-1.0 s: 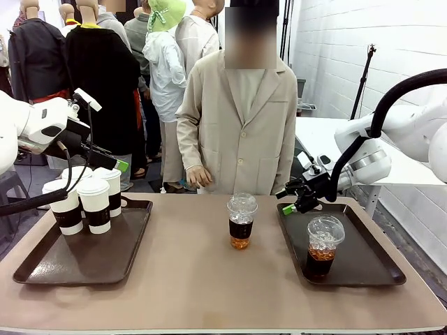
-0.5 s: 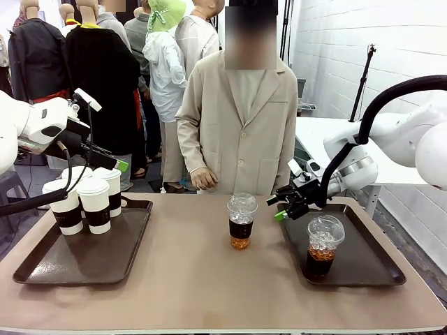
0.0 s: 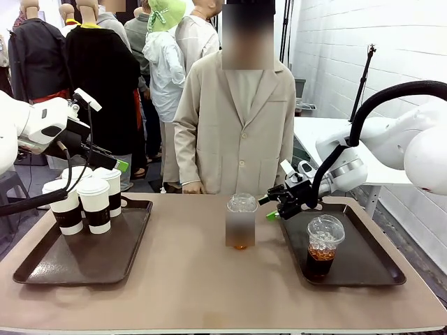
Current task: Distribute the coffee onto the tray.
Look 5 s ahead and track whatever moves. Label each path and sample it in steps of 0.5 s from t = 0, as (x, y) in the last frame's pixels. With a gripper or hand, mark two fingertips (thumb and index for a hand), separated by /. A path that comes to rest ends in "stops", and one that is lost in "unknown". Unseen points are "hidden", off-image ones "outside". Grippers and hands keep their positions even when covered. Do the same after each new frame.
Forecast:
clear plastic iced coffee cup: (241, 221) (241, 221) (241, 221) (241, 221) (241, 221) (241, 221) (241, 221) (241, 221) (241, 223) (244, 212) (258, 193)
hand on the left: (205, 194)/(198, 202) (191, 196)/(186, 205) (184, 198)/(179, 206) (177, 199)/(172, 207) stops
robot's right gripper: (260, 204)/(268, 217) (252, 205)/(260, 219) (249, 208)/(260, 221) (248, 211)/(260, 224) (244, 214)/(256, 227) (240, 217)/(254, 230) (236, 219)/(250, 232) (234, 221)/(248, 233) (235, 224)/(245, 232) (238, 212)/(247, 220) (251, 194)/(259, 202)

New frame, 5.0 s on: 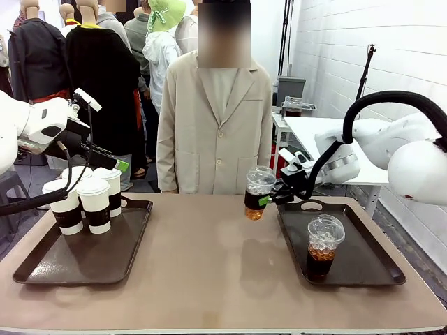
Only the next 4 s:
clear plastic iced coffee cup: (258, 193) (280, 190) (297, 194) (302, 203) (305, 205) (308, 208) stops
hand on the left: (177, 200)/(173, 209) (176, 200)/(172, 208) (176, 200)/(172, 209) (178, 202)/(173, 210) (179, 202)/(175, 211) (180, 202)/(176, 210) (181, 202)/(177, 210) (186, 201)/(182, 210) (191, 201)/(186, 209)
robot's right gripper: (251, 194)/(259, 202) (278, 186)/(284, 195) (293, 197)/(298, 206) (297, 205)/(302, 213) (302, 206)/(306, 215) (305, 210)/(309, 218) (306, 209)/(311, 220) (312, 209)/(317, 221) (323, 212)/(328, 224)

